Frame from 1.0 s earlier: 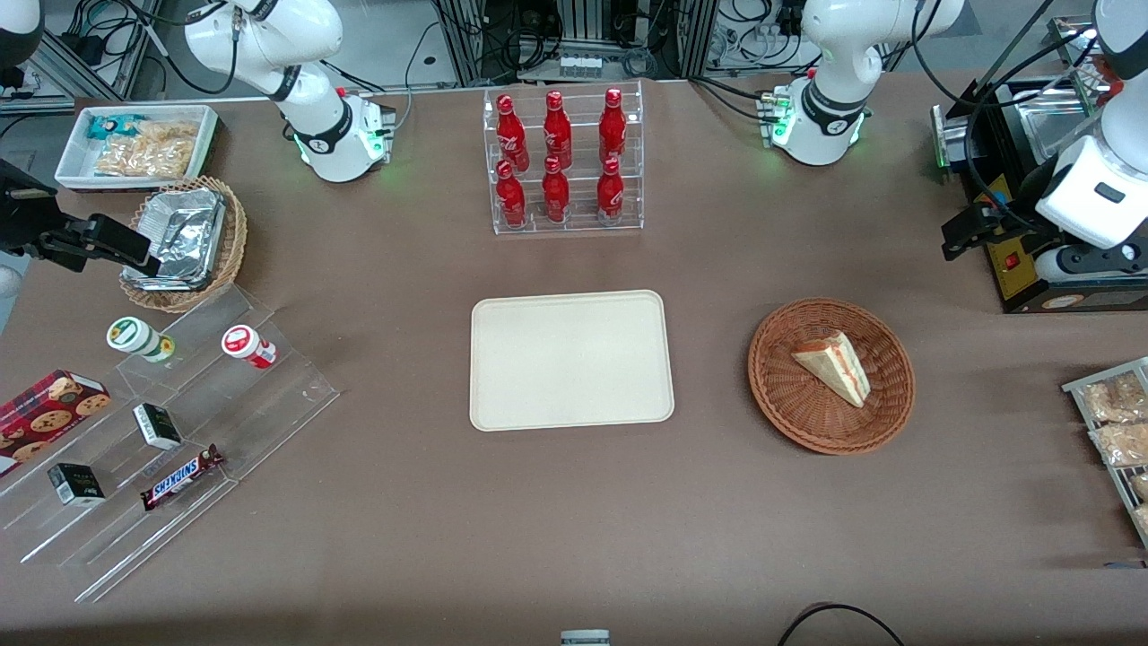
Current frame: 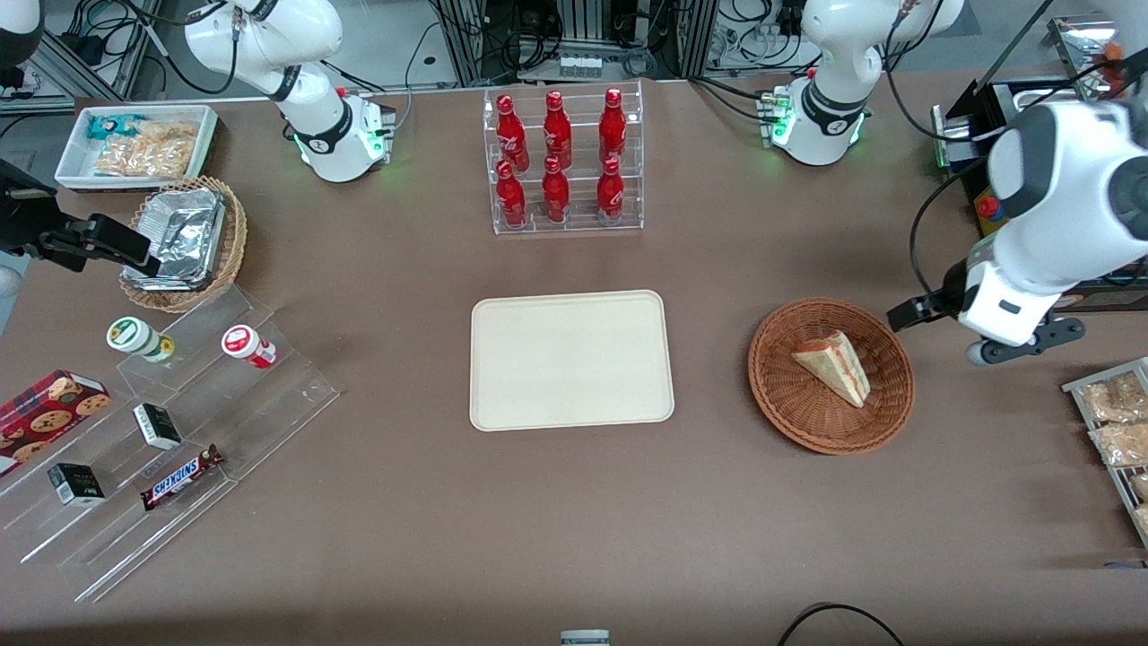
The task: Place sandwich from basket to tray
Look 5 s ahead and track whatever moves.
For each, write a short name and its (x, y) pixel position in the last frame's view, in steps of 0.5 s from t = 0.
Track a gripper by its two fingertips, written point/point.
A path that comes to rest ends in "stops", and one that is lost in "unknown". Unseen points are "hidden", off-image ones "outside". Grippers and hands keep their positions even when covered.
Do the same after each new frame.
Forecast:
triangular sandwich: (834, 366) (834, 369) (834, 371) (834, 371) (834, 371) (785, 369) (726, 366) (665, 366) (598, 374) (568, 372) (567, 366)
gripper: (896, 325)/(951, 308) (855, 356)/(885, 320) (831, 352)/(859, 315) (817, 363)/(844, 327) (820, 363)/(837, 340) (841, 350)/(847, 342) (774, 322)/(781, 317) (638, 321)/(646, 319) (578, 341)/(586, 340) (566, 335)/(576, 335) (555, 337)/(584, 335)

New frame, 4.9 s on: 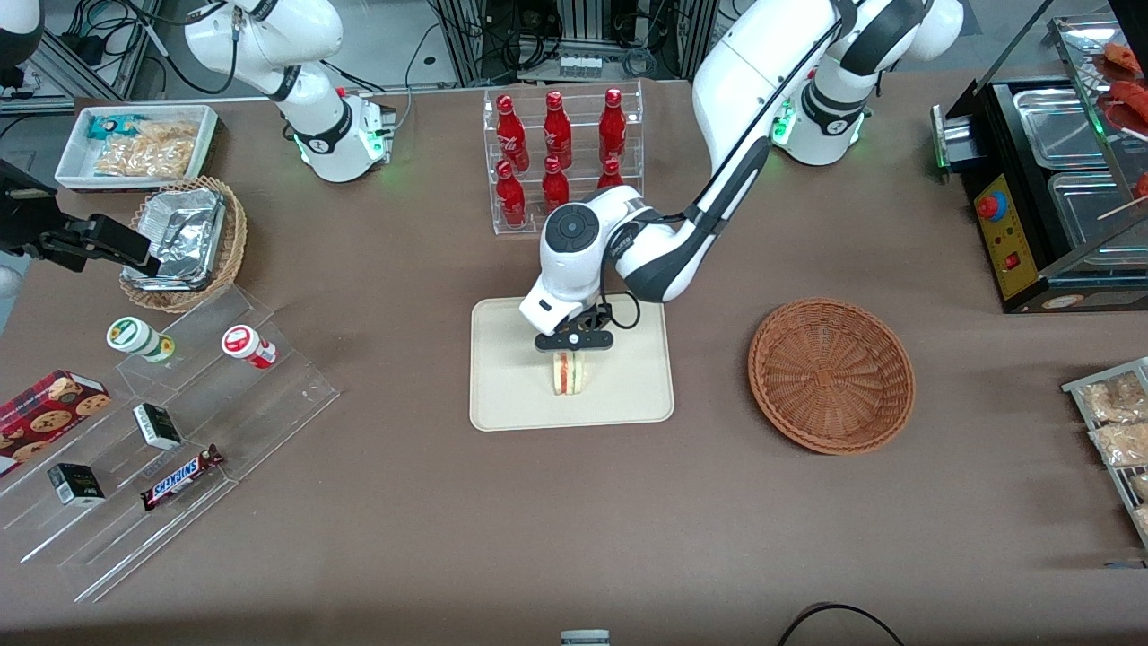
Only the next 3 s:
gripper: (559, 335)/(581, 334) (569, 337)/(620, 327) (705, 319)/(761, 291) (861, 267)/(924, 245) (929, 233)/(996, 218) (942, 242)/(1010, 228) (969, 264)/(1041, 257)

